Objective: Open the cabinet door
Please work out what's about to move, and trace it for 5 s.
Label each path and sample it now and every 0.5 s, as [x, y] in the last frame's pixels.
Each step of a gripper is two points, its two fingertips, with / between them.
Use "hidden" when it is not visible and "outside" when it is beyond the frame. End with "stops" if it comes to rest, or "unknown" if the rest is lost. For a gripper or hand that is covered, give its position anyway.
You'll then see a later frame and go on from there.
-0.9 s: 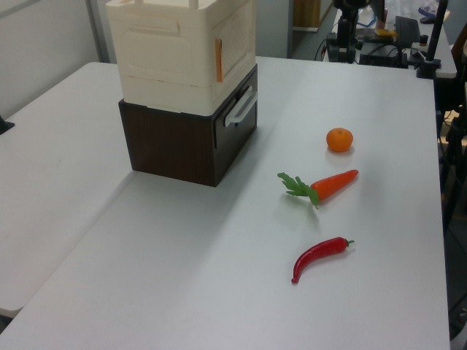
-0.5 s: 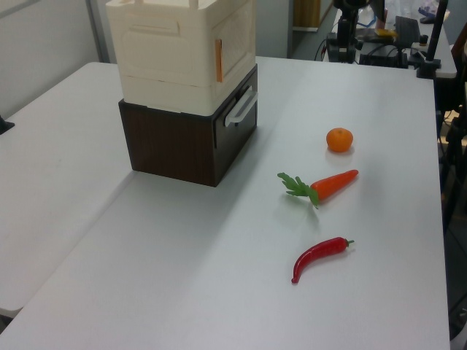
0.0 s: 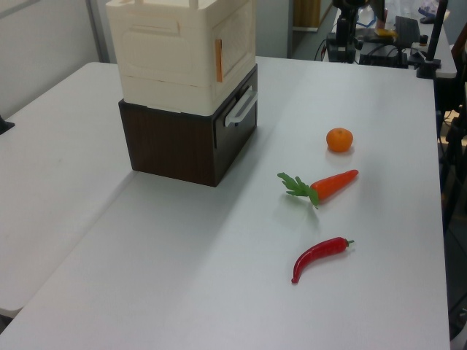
cream cabinet door with orange handle: [234, 44] [234, 44] [234, 44] [234, 44] [234, 44] [234, 44] [234, 44] [234, 44] [235, 44] [242, 44] [249, 44]
gripper: [349, 45]/[343, 60] [331, 34]/[326, 48] [290, 36]/[281, 49] [254, 47]/[243, 59] [237, 55]/[227, 69] [232, 59]/[225, 69] [228, 61]/[222, 70] [225, 65]/[222, 69] [225, 66]/[223, 68] [240, 67]/[238, 70] [266, 43]/[255, 57]

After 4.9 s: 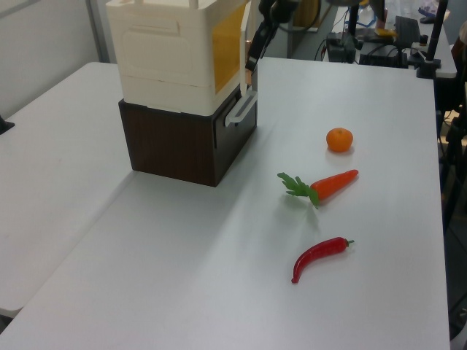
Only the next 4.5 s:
cream cabinet door with orange handle: [247, 44] [253, 44] [258, 44] [266, 44] [277, 42] [285, 41] [288, 39] [295, 34] [301, 27] [301, 23]
gripper: [259, 57]/[251, 68] [270, 16]/[257, 28] [248, 18]/[234, 28] [254, 37]/[241, 50] [274, 38]/[262, 53] [282, 27]/[270, 41] [288, 48]/[277, 64] [311, 52]/[299, 68] [330, 56]/[319, 72] [348, 54]/[337, 69]

